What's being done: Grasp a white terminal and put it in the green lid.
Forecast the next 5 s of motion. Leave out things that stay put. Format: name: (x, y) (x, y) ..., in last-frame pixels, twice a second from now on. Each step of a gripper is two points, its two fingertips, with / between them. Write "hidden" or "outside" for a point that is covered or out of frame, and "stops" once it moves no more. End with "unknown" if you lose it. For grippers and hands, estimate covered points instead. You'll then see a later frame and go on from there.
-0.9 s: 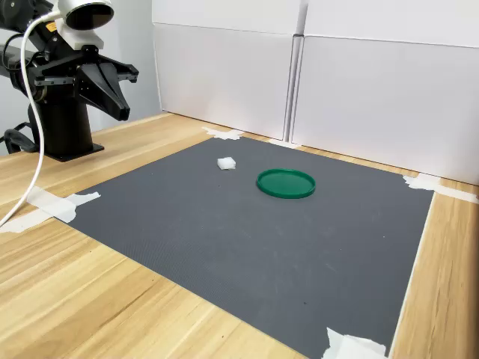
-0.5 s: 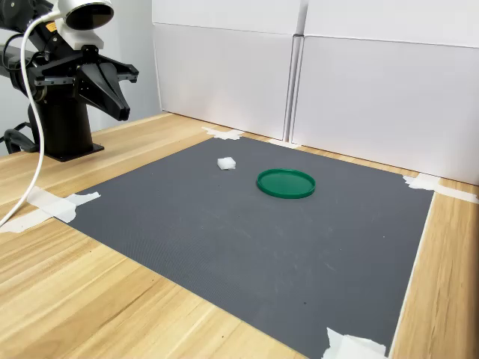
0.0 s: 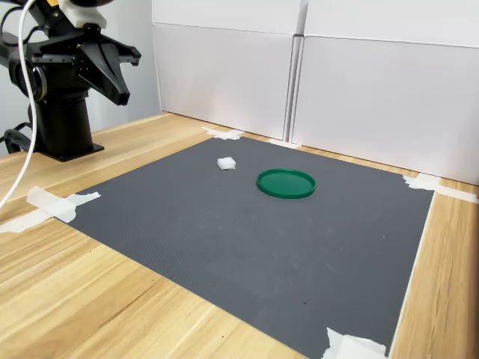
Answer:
white terminal block: (226, 163) (226, 163) (226, 163) (226, 163) (226, 163) (226, 163) (226, 163) (226, 163) (226, 163) (226, 163) (254, 122)
gripper: (124, 101)/(124, 101) (167, 86)/(167, 86) (219, 87)/(219, 87) (247, 62)/(247, 62) (227, 95)/(231, 95) (213, 106)/(232, 106) (204, 109)/(223, 114) (207, 134)/(227, 147) (215, 146)/(238, 158) (216, 159)/(234, 170) (238, 135)/(251, 139)

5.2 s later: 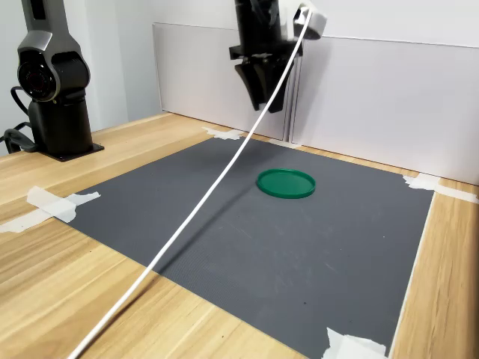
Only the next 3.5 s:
white terminal block: (266, 106) (273, 128) (280, 150) (286, 170) (287, 181) stops
gripper: (261, 109)/(274, 111) (278, 128)/(291, 133) (277, 163)/(289, 171) (275, 164)/(296, 174) (290, 121)/(309, 124) (280, 27)/(280, 27) outside (132, 87)/(132, 87)

